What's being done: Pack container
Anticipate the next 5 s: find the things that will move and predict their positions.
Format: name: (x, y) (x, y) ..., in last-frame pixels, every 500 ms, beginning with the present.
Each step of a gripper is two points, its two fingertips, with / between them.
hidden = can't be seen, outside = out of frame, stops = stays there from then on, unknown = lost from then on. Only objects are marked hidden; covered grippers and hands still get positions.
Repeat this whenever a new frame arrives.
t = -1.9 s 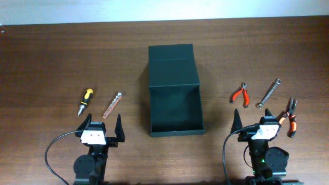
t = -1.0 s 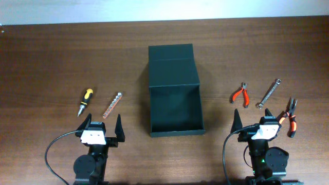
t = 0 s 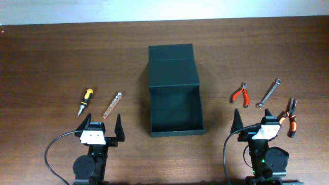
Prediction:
robot's left gripper: (91, 114)/(118, 115) (82, 116)/(113, 116) (88, 108)/(118, 109) stops
robot's right gripper: (237, 110)/(264, 110) (247, 106)/(277, 108) (240, 94)/(269, 98) (228, 84)/(252, 89) (225, 85)/(248, 92) (223, 89)/(245, 95) (221, 91)/(242, 97) (221, 90)/(242, 96) (223, 93)/(243, 99) (228, 95)/(240, 98) (231, 96)/(236, 98)

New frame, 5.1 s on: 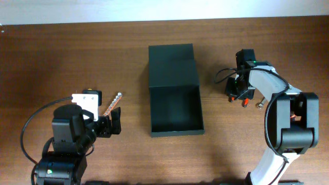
small red cutting pliers: (240, 95) (241, 94) (235, 94) (207, 92) hidden (170, 113) stops
robot's right gripper: (231, 96)/(236, 97) (233, 97)/(233, 97) (235, 97)/(236, 97) (199, 105)/(199, 105) (179, 112)/(179, 112) (176, 122)/(177, 120) (176, 118)/(181, 107) (259, 48)/(290, 52) (277, 68)/(300, 81) (263, 87)/(283, 99) (260, 92)/(280, 103)

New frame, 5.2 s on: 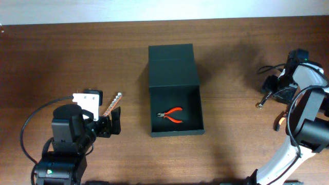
silver ring wrench: (269, 94) (270, 94) (271, 95) (253, 98) (222, 102) (190, 105) (177, 110) (176, 115) stops
robot's right gripper: (263, 93)/(277, 100) (268, 96)/(272, 98) (270, 97)/(270, 97) (268, 97)/(269, 97) (234, 85)/(235, 85) (185, 107)/(185, 107) (178, 110)/(178, 109) (177, 118)/(178, 110) (178, 93)/(185, 82) (299, 62)/(319, 67) (295, 106)/(322, 124)

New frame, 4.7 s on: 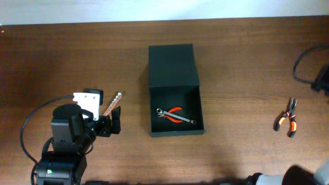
orange and black long-nose pliers: (288, 118) (288, 118) (288, 118) (288, 118) (288, 118) (288, 117) (286, 116) (284, 114) (281, 114) (267, 79) (200, 84)
robot's right gripper: (313, 84)/outside (284, 110)/(308, 126) (278, 109)/(299, 124) (269, 104)/(290, 117) (266, 106)/(287, 118) (266, 105)/(286, 117) (269, 109)/(284, 117) (275, 112)/(278, 114) (274, 113)/(274, 114) (267, 78)/(267, 78) (189, 88)/(189, 87)

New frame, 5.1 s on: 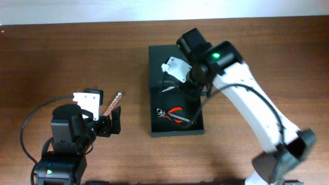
orange and black long-nose pliers: (185, 88) (178, 98) (177, 102) (177, 105) stops
orange socket rail: (113, 105) (113, 105) (113, 105) (113, 105) (113, 105) (113, 105) (113, 105) (113, 105) (113, 105) (117, 103) (138, 94)
robot's left gripper: (90, 106)/(119, 108) (90, 106)/(119, 108) (90, 105)/(119, 108) (90, 105)/(119, 108) (89, 97)/(118, 105) (98, 92)/(121, 101) (102, 97)/(122, 107) (105, 100)/(124, 109) (107, 104)/(123, 111) (112, 108)/(117, 110) (114, 110)/(116, 111)
robot's right gripper: (185, 90)/(185, 90) (177, 103)/(178, 102) (180, 115)/(180, 115) (173, 116)/(186, 100) (246, 32)/(281, 25) (326, 46)/outside (323, 46)/outside stops

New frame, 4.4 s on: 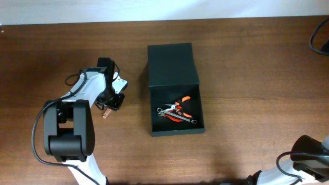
orange socket rail: (113, 105) (133, 95) (154, 86) (170, 95) (174, 110) (172, 124) (171, 127) stops
robot's left gripper: (111, 107)/(118, 110) (113, 109)/(116, 109) (134, 73)/(137, 74) (178, 93)/(179, 96) (174, 110)/(175, 112) (170, 111)/(175, 125) (158, 74)/(173, 97) (59, 68)/(91, 76) (74, 88)/(98, 96) (77, 100)/(99, 107) (82, 105)/(103, 111)

